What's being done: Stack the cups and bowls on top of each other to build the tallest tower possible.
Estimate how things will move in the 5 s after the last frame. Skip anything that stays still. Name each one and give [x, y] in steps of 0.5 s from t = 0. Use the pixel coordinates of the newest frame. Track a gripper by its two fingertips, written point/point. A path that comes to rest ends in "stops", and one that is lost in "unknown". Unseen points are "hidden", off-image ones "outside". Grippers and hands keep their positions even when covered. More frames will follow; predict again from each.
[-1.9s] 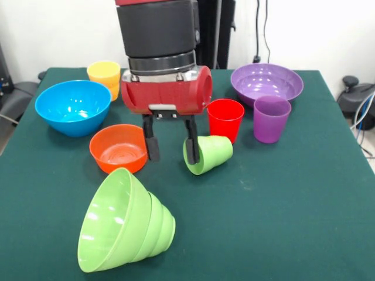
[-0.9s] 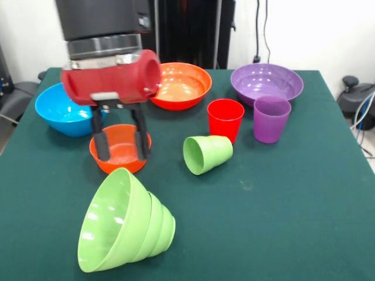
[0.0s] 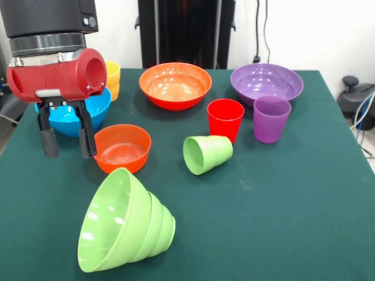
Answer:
large green bowl: [115, 220] [115, 220] [115, 220] [115, 220] [115, 220] [115, 220] [114, 222] [103, 222] [110, 200] [116, 190] [116, 190]
small ribbed green bowl: [151, 227] [151, 227] [151, 227] [151, 227] [151, 227] [151, 227] [151, 227] [154, 227] [158, 222] [160, 218] [161, 217]
small orange bowl: [120, 149] [120, 149] [120, 149] [120, 149] [120, 149] [120, 149] [120, 149] [120, 149] [121, 144] [122, 142] [122, 141]
gripper: [87, 154]/[60, 154] [85, 150]/[58, 151] [100, 149]/[72, 150] [133, 154]/[104, 155] [168, 163]/[139, 165] [179, 174]/[151, 177] [169, 179]/[143, 180] [141, 176]/[116, 177] [133, 169]/[108, 170] [129, 164]/[103, 165] [130, 159]/[105, 161]

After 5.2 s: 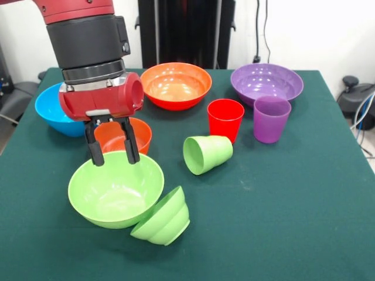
gripper: [131, 160]/[106, 162] [147, 161]/[119, 163] [202, 164]/[173, 167] [251, 169]/[222, 173] [223, 172]/[194, 175] [128, 172]/[100, 172] [80, 166]/[54, 165] [84, 167]/[58, 166] [88, 170]/[62, 169] [90, 171]/[63, 170] [102, 173]/[74, 172]

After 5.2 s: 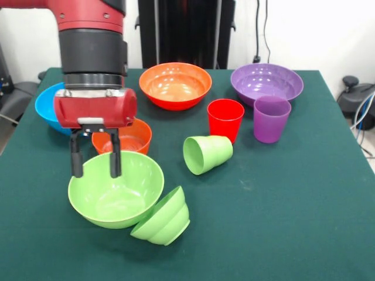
large green bowl: [116, 190] [116, 190] [116, 190] [113, 189] [99, 188] [96, 188] [97, 190] [102, 190] [107, 188] stops
gripper: [111, 174]/[83, 174] [147, 184]/[120, 183] [159, 188]/[134, 188] [134, 192]/[111, 191] [108, 197]/[86, 194] [109, 203]/[87, 200] [116, 203]/[94, 199] [140, 184]/[117, 180] [154, 143]/[131, 139] [190, 136]/[167, 133] [239, 138]/[217, 136]

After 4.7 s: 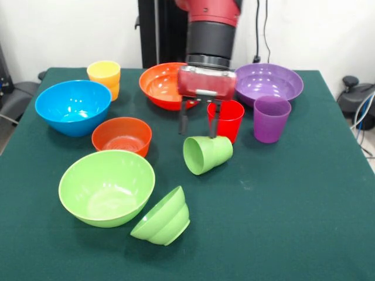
green cup: [207, 155] [207, 155] [207, 155] [207, 155] [207, 155] [214, 152] [226, 144] [235, 139] [236, 135] [234, 134] [233, 131]
red cup: [226, 122] [226, 122] [226, 122] [226, 122] [226, 122] [226, 122] [229, 118] [231, 113] hidden [225, 105] [225, 104]
gripper: [207, 136]/[185, 133] [245, 140]/[223, 139] [205, 152]/[182, 149] [190, 156]/[167, 153] [194, 163]/[172, 159] [203, 174]/[182, 172] [207, 168]/[187, 167] [227, 164]/[208, 164] [241, 150]/[222, 151] [247, 139]/[228, 141] [245, 133]/[228, 135]

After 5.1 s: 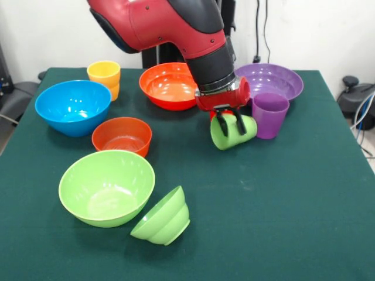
green cup: [233, 131] [236, 126] [236, 124] [218, 105] [191, 87] [177, 86] [180, 102] [187, 121] [188, 127] [190, 141] [193, 148]
gripper: [244, 133]/[230, 135] [243, 133]/[242, 133] [244, 131]/[244, 131] [236, 112]/[236, 112] [212, 94]/[212, 94] [195, 92]/[195, 92] [197, 115]/[197, 115] [201, 132]/[201, 132] [202, 138]/[202, 138] [206, 148]/[206, 148] [213, 156]/[213, 156]

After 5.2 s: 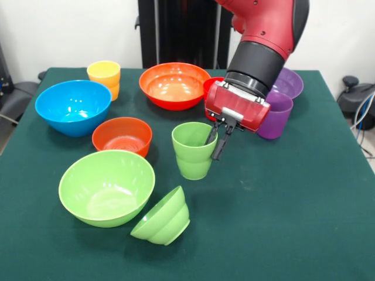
green cup: [195, 150] [197, 153] [217, 157] [222, 159] [218, 161] [216, 163] [220, 171] stops
gripper: [212, 156]/[212, 156] [213, 157]/[213, 157] [235, 162]/[235, 162] [239, 164]/[239, 164] [236, 166]/[236, 166] [233, 168]/[233, 168] [240, 176]/[220, 165] [242, 176]/[222, 166] [247, 174]/[226, 163] [266, 158]/[243, 149] [294, 131]/[269, 122]

